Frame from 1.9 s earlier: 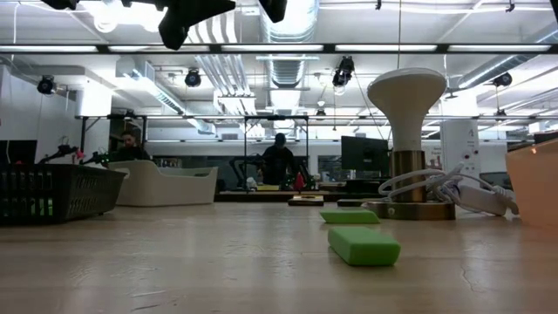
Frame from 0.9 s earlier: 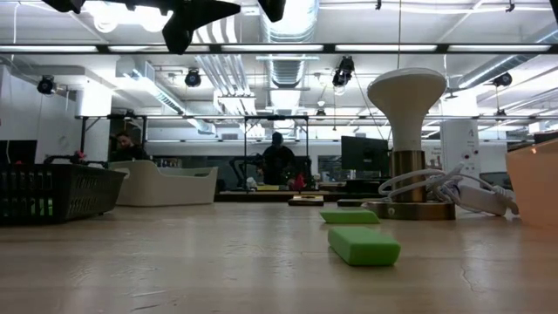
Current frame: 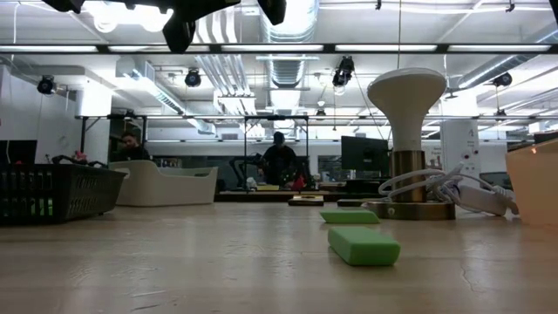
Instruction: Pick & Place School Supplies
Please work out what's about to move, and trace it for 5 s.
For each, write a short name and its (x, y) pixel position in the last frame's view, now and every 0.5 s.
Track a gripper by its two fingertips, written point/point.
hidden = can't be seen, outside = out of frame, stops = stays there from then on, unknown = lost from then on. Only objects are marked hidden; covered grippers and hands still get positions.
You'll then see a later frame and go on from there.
green eraser: hidden hidden hidden hidden hidden hidden (159, 47) (111, 72) (52, 102) (50, 143) (53, 163)
robot's left gripper: (240, 1)/outside (240, 2)/outside (240, 2)/outside (240, 2)/outside outside (230, 13)/(230, 8) (180, 52)/(182, 46) (87, 72)/(92, 68) (31, 114)/(38, 113) (17, 152)/(23, 153) (18, 181)/(25, 181)
robot's right gripper: outside outside outside outside outside/(250, 0) outside outside outside/(317, 7) outside/(316, 18) stops

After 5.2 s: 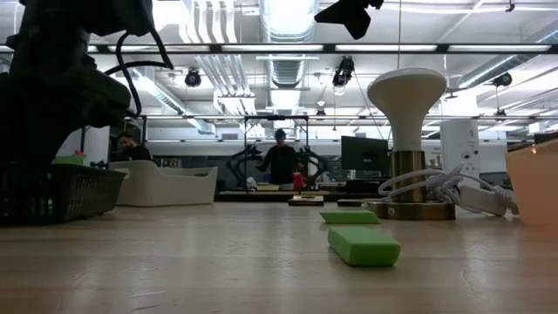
robot's left gripper: (15, 180)/(24, 180) outside/(22, 178) (67, 126)/(86, 117) (204, 16)/(211, 3) outside outside outside outside outside (216, 3)/outside (216, 11)/(217, 3)
robot's right gripper: outside/(316, 18) outside/(316, 20) outside/(316, 20) outside/(317, 22) outside/(322, 17) (330, 37)/(321, 62) (331, 32)/(318, 59) outside/(332, 12) outside/(397, 7) outside (329, 15)/(349, 41)

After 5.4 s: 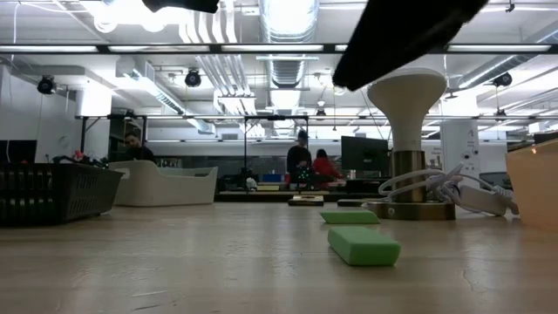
brass lamp with white bulb: (407, 145) (407, 145) (407, 145) (407, 145) (407, 145) (407, 145) (405, 148) (409, 151) (418, 155) stops
robot's right gripper: (340, 85)/(348, 88) (351, 118)/(356, 113) (365, 54)/(375, 63) (415, 67)/(435, 79) (425, 145)/(445, 141) (394, 150)/(414, 145) (392, 162)/(411, 154) (408, 176)/(426, 166) (417, 183)/(433, 172) (412, 172)/(428, 162) (377, 91)/(387, 82)

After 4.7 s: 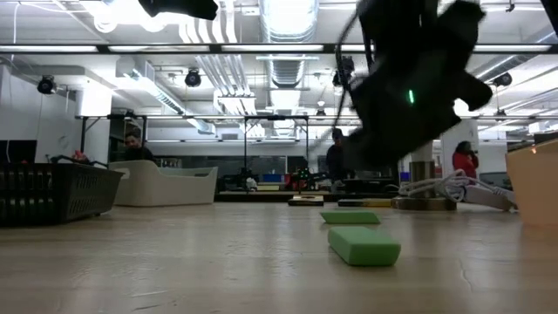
green eraser: (350, 217) (350, 217) (350, 217) (350, 217) (350, 217) (350, 217) (350, 217) (350, 217) (348, 218) (348, 218) (343, 175)
robot's right gripper: (398, 153)/(415, 143) (370, 55)/(379, 54) (349, 4)/(356, 24) (377, 92)/(377, 104) (377, 172)/(374, 172) (353, 187)/(353, 184) (353, 196)/(352, 194) (351, 212)/(351, 208) (350, 223)/(350, 220) (348, 220)/(349, 218) (339, 178)/(340, 178)

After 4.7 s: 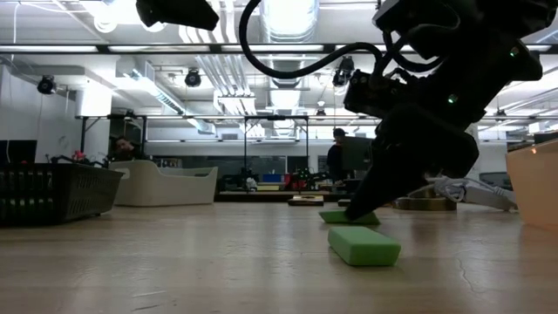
green eraser: (350, 217) (337, 139) hidden hidden hidden hidden hidden hidden hidden hidden hidden
robot's left gripper: (214, 28)/(217, 22) (215, 27)/(218, 20) outside outside outside outside (234, 2)/outside outside outside stops
robot's right gripper: (348, 215)/(349, 213) (334, 131)/(335, 132) (339, 31)/(342, 33) outside/(318, 0) outside outside stops

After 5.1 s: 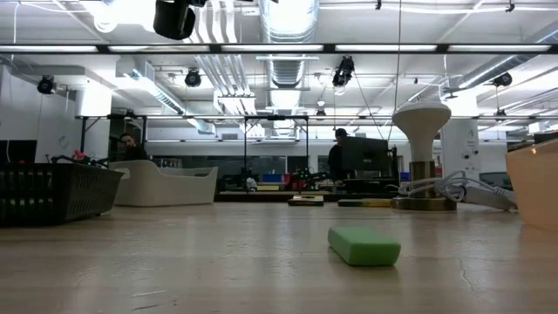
green eraser: hidden hidden (269, 0) (266, 1) (263, 2) (262, 3) (246, 8) (186, 32) (97, 76) (76, 113) hidden
robot's left gripper: (250, 1)/outside (249, 7)/outside (252, 0)/outside (252, 1)/outside (251, 5)/outside (251, 6)/outside (241, 10)/(244, 4) (181, 32)/(184, 27) (84, 75)/(88, 73) (62, 116)/(67, 114) (50, 170)/(55, 168)

